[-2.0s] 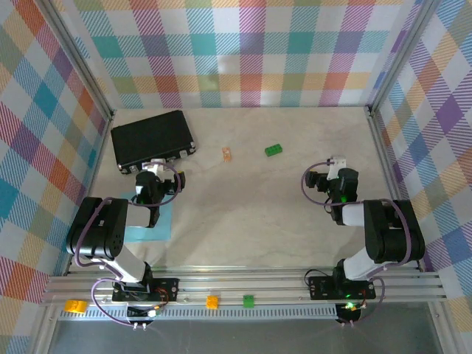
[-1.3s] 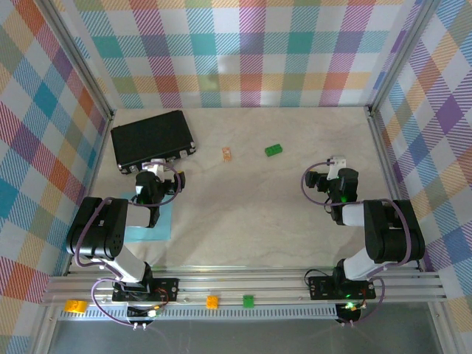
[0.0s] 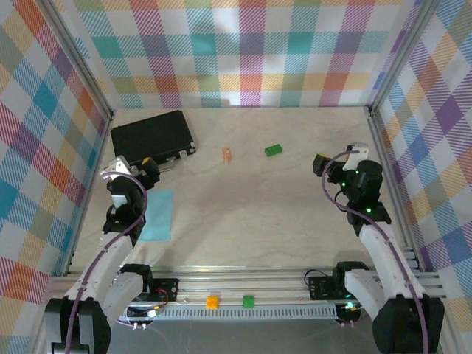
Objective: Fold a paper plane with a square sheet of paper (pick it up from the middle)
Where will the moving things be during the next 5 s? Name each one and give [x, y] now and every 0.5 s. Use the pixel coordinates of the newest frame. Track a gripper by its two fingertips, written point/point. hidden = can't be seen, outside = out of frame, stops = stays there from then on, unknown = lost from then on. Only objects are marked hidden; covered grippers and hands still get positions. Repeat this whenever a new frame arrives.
light blue paper sheet: [145, 216] [145, 216] [151, 212] [166, 211] [185, 214] [204, 216] [210, 217] [212, 217] stops
robot's left gripper: [121, 173]/[146, 161] [142, 209]/[165, 196] [152, 219]/[173, 205] [196, 216]/[215, 202] [194, 210]/[219, 204] [196, 204]/[220, 211] [199, 213]/[224, 216] [203, 213]/[229, 215] stops
robot's right gripper: [319, 155]/[344, 157] [301, 178]/[318, 187] [302, 186]/[317, 198] [299, 183]/[312, 197] [295, 184]/[307, 197] [290, 189]/[303, 202] [292, 191]/[305, 204] [291, 192]/[304, 205] stops

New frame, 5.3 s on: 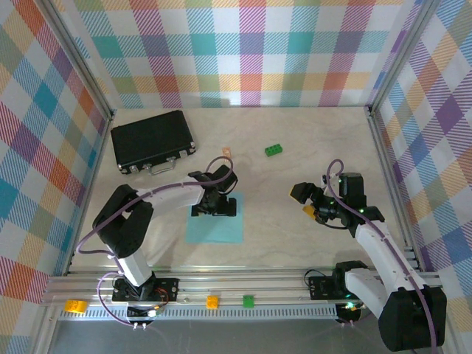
light blue paper sheet: [215, 218] [215, 218] [216, 217] [224, 214] [234, 210] [252, 203] [255, 208] [249, 210] [244, 210] [240, 211] [239, 212]
robot's left gripper: [203, 211]/[229, 213] [200, 218]/[226, 219] [203, 218]/[226, 220] [210, 217]/[223, 217] [227, 209]/[235, 208] [254, 200]/[260, 197] [248, 213]/[254, 209] [236, 214]/[248, 210] [226, 213]/[238, 211] [224, 214]/[236, 213] [223, 214]/[234, 213]
robot's right gripper: [289, 194]/[302, 208] [289, 194]/[302, 208] [289, 194]/[303, 209] [291, 195]/[305, 210] [296, 199]/[311, 215] [296, 194]/[310, 209] [288, 192]/[300, 207] [280, 199]/[292, 212] [274, 203]/[287, 216] stops

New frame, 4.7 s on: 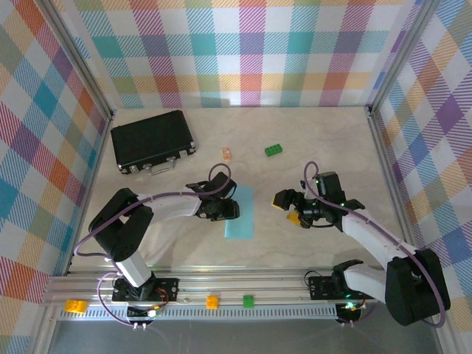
robot's right gripper: [272, 204]/[286, 216] [271, 204]/[285, 216] [270, 203]/[285, 216] [269, 204]/[284, 217] [267, 205]/[283, 218] [266, 206]/[282, 219] [263, 209]/[273, 216] [256, 209]/[256, 209] [251, 202]/[252, 202] [252, 203]/[252, 203] [249, 205]/[249, 205]

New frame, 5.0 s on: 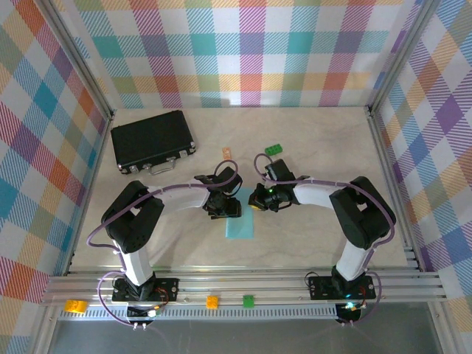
light blue paper sheet: [240, 212] [240, 212] [240, 212] [240, 212] [240, 212] [240, 212] [241, 213] [249, 216] stops
robot's left gripper: [223, 216]/[235, 216] [223, 216]/[236, 216] [223, 216]/[236, 216] [223, 217]/[236, 216] [223, 217]/[235, 217] [223, 218]/[235, 217] [224, 215]/[238, 215] [231, 207]/[242, 205] [248, 203]/[248, 202] [247, 211]/[247, 211] [242, 217]/[242, 217]
robot's right gripper: [249, 205]/[249, 205] [251, 201]/[251, 201] [253, 199]/[253, 199] [245, 204]/[245, 204] [244, 207]/[245, 207] [246, 212]/[246, 212] [247, 212]/[247, 212] [254, 215]/[255, 215] [258, 216]/[258, 216] stops

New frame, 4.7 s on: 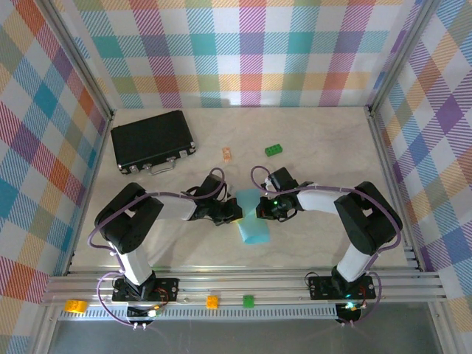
robot's left gripper: [242, 217]/[242, 217] [242, 212]/[242, 212] [242, 210]/[242, 209] [244, 201]/[244, 201] [241, 203]/[241, 203] [236, 196]/[236, 195] [232, 190]/[232, 190] [239, 193]/[239, 193] [247, 221]/[247, 221] [242, 226]/[242, 226] [246, 229]/[246, 229]

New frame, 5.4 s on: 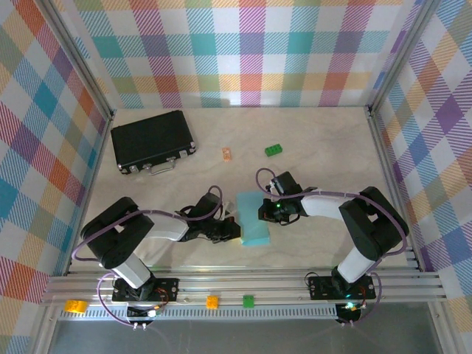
robot's left gripper: [242, 235]/[242, 235] [247, 228]/[248, 228] [245, 240]/[246, 240] [245, 237]/[246, 236] [246, 240]/[247, 240] [235, 245]/[236, 245] [234, 217]/[235, 217] [248, 197]/[250, 196] stops
robot's right gripper: [260, 218]/[261, 218] [260, 218]/[261, 218] [261, 218]/[261, 218] [261, 218]/[261, 218] [261, 218]/[261, 218] [261, 218]/[262, 218] [260, 211]/[263, 212] [274, 220]/[283, 222] [267, 231]/[275, 236] [263, 238]/[273, 244] [261, 240]/[271, 248]

